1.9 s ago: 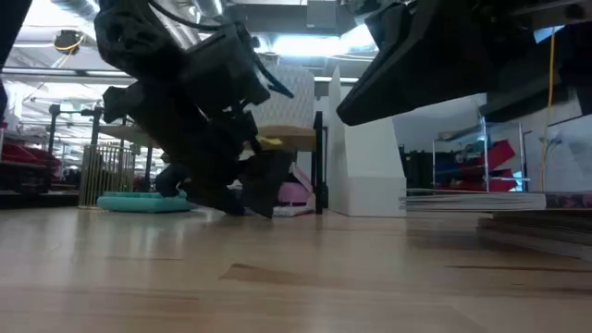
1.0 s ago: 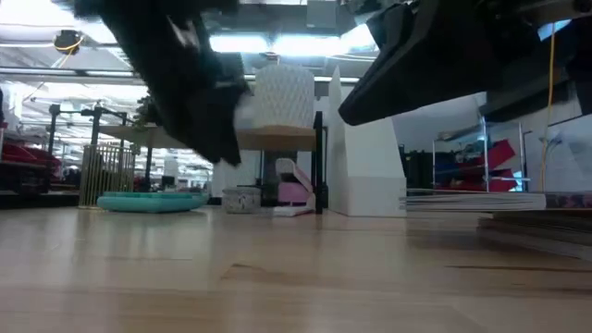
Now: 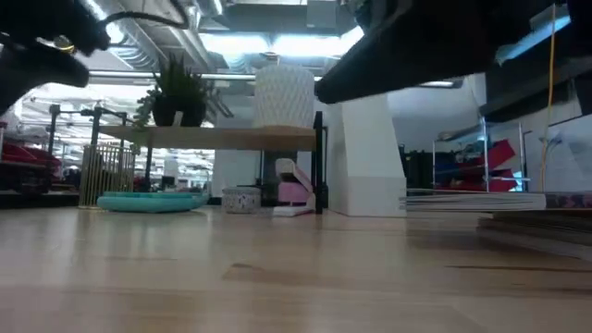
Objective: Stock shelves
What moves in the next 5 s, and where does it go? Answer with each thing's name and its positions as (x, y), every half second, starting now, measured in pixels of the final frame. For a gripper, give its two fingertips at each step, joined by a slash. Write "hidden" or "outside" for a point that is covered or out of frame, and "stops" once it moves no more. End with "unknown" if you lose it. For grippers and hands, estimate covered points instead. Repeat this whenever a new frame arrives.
right gripper: (319, 96)/(353, 48) (317, 102)/(353, 53) (314, 108)/(352, 57) (312, 111)/(352, 60) (312, 111)/(352, 60) (302, 92)/(346, 42) (302, 92)/(346, 42) (303, 93)/(347, 42) (303, 93)/(347, 42) (314, 89)/(351, 43) (370, 72)/(371, 47)

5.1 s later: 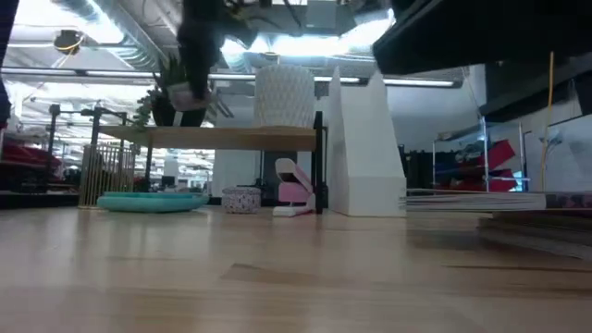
small pink patterned tin: (187, 96) (212, 111) (217, 115) (221, 116) stops
left gripper: (199, 100)/(189, 94) (222, 114)/(212, 108) (232, 117)/(221, 111) (236, 117)/(225, 111) (236, 84)/(226, 77) (235, 43)/(227, 35) outside (145, 27)/(124, 15) (260, 57)/(243, 52) (348, 51)/(323, 107) (294, 4)/(293, 86)
right gripper: (381, 68)/(376, 48) (357, 79)/(352, 61) (356, 79)/(350, 62) (357, 80)/(351, 63) (358, 81)/(351, 64) (357, 81)/(351, 65) outside outside outside (518, 176)/(581, 243) (489, 184)/(531, 243)

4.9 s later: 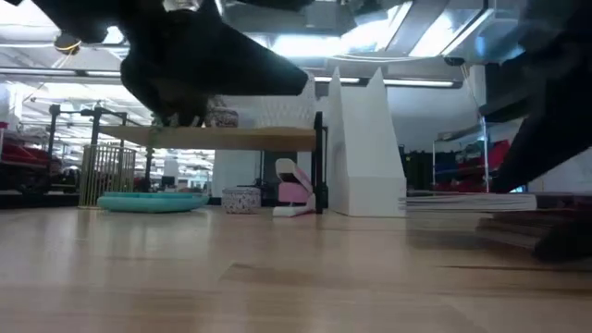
brown notebook: (519, 202) (524, 169) (514, 58) (486, 49) (376, 69) (345, 93) (353, 77) (370, 52) (378, 40) (370, 47) (363, 54)
left gripper: (308, 3)/(304, 86) (237, 9)/(250, 85) outside outside outside outside outside outside outside outside outside
right gripper: (493, 187)/(536, 252) (475, 172)/(507, 207) outside outside outside (455, 0)/(467, 5) (433, 10)/(445, 11) (405, 22)/(418, 19) (385, 32)/(397, 28) (376, 41)/(386, 37) (368, 49)/(375, 46)

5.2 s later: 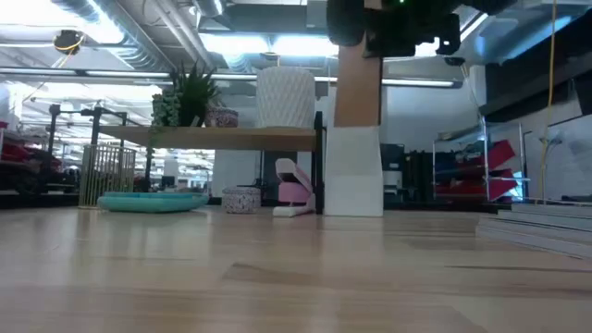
brown notebook: (360, 57) (364, 63) (368, 68) (362, 107) (348, 140) (339, 145) stops
brown notebook with forest print: (578, 212) (578, 212) (578, 212) (578, 212) (578, 212) (578, 212) (578, 212) (578, 212) (578, 212) (570, 211) (562, 210)
right gripper: (364, 53)/(371, 50) (369, 60)/(376, 57) (373, 67)/(381, 64) (362, 100)/(372, 98) (344, 123)/(365, 125) (328, 101)/(364, 105) (348, 31)/(382, 31) outside outside outside outside

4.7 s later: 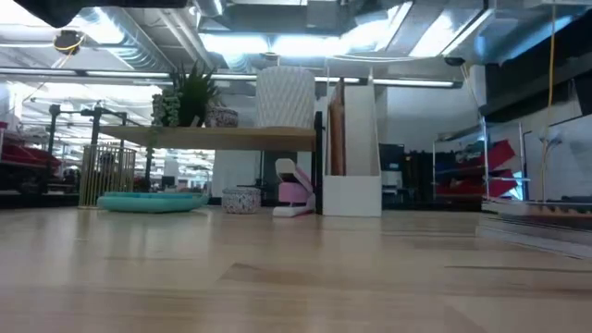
brown notebook with forest print: (564, 210) (561, 210) (554, 210) (551, 210) (552, 210) (556, 209) (555, 192) (544, 198) (536, 239) (527, 239) (528, 241)
left gripper: (180, 0)/(185, 2) (180, 0)/(184, 2) (179, 0)/(184, 2) (182, 0)/(187, 3) (186, 0)/(191, 6) (188, 0)/(192, 8) (193, 0)/(197, 7) (222, 0)/(227, 3) (311, 30)/(311, 40) (432, 105)/(418, 119) (488, 237)/(493, 220)

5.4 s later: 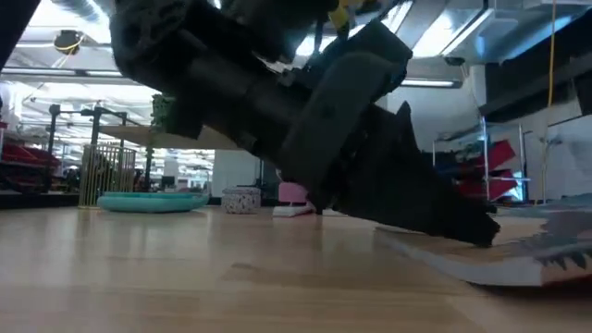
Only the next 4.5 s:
brown notebook with forest print: (522, 238) (500, 135) (410, 60) (378, 29) (373, 42) (357, 75) (352, 111) (350, 161) (349, 166) (350, 166)
right gripper: outside outside outside outside (365, 19)/(375, 14) (350, 50)/(360, 48) (338, 74)/(357, 70) (324, 91)/(362, 82) (339, 47)/(369, 52) (430, 20)/(459, 17)

